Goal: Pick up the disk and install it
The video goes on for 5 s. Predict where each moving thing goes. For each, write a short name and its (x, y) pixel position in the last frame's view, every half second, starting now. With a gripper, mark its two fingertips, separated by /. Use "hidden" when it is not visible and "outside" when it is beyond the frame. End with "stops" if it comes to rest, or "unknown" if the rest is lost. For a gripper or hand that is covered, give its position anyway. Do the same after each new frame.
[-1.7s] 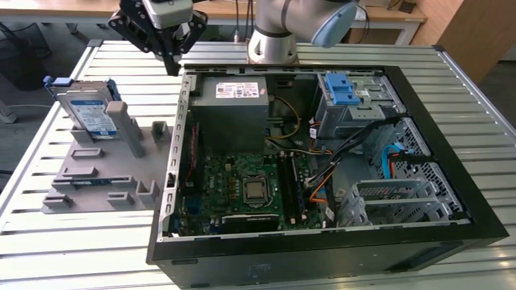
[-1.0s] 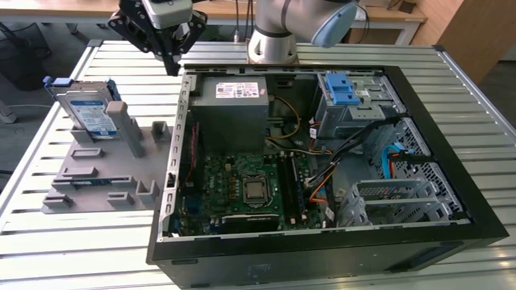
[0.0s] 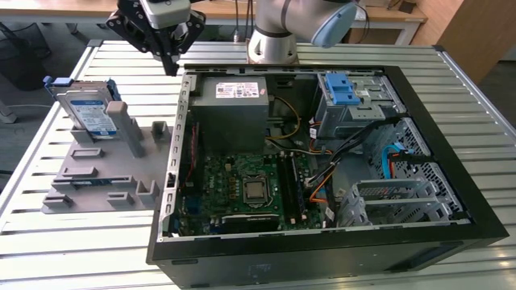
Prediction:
gripper: (173, 73)/(173, 73) (172, 73)/(172, 73) (171, 73)/(170, 73) (168, 73)/(167, 73) (163, 73)/(162, 72) (155, 68)/(154, 68) stops

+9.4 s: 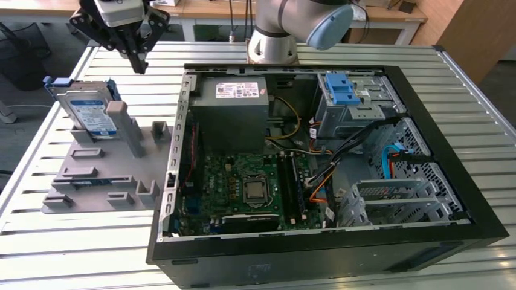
gripper: (142, 70)/(142, 70) (141, 70)/(141, 70) (140, 70)/(140, 70) (139, 71)/(139, 71) (137, 71)/(136, 71) (135, 71)/(135, 71) (135, 71)/(134, 71) (134, 71)/(133, 71) (131, 71)/(131, 71) (129, 71)/(129, 71) (127, 70)/(127, 70)

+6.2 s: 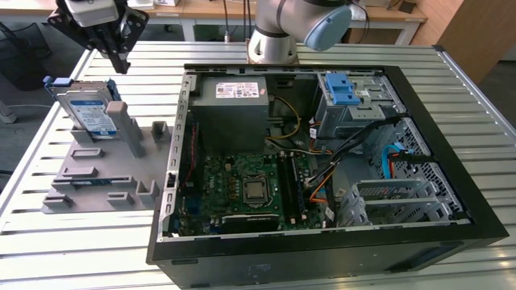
gripper: (124, 70)/(124, 70) (122, 70)/(122, 70) (120, 70)/(119, 70) (116, 70)/(115, 70) (112, 70)/(112, 70) (108, 69)/(107, 69) (104, 69)/(104, 69) (104, 69)/(103, 69) (100, 67)/(100, 67) (92, 66)/(91, 66) (79, 67)/(78, 67)

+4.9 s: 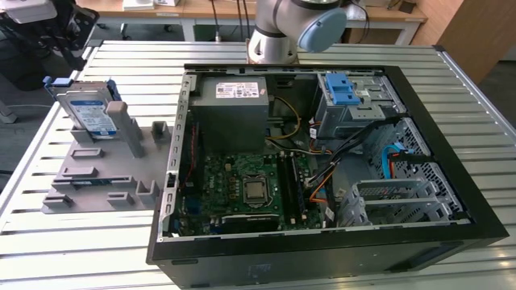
gripper: (81, 67)/(81, 67) (70, 68)/(69, 68) (62, 68)/(61, 68) (56, 67)/(55, 67) stops

